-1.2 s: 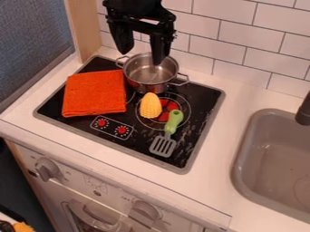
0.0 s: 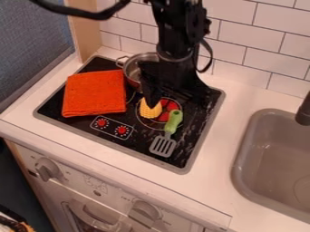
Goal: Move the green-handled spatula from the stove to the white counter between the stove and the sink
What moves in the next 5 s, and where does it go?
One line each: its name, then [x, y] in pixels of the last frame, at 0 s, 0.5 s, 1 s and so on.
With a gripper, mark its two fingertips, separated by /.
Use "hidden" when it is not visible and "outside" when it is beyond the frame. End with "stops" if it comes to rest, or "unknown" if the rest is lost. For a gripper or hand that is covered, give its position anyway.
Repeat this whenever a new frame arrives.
green-handled spatula: [168, 134] [168, 134] [168, 134] [164, 132] [164, 132] [172, 131] [202, 117] [233, 104] [240, 108] [240, 113] [239, 113]
black robot gripper: [151, 107]/[191, 117] [148, 116]/[188, 125] [148, 129]/[189, 137] [154, 124]/[180, 130] [158, 123]/[176, 127] [167, 122]/[186, 127] [196, 110]/[215, 115] [226, 98]/[244, 103] [233, 103]/[251, 108] [228, 104]/[253, 112] [226, 95]/[260, 105]

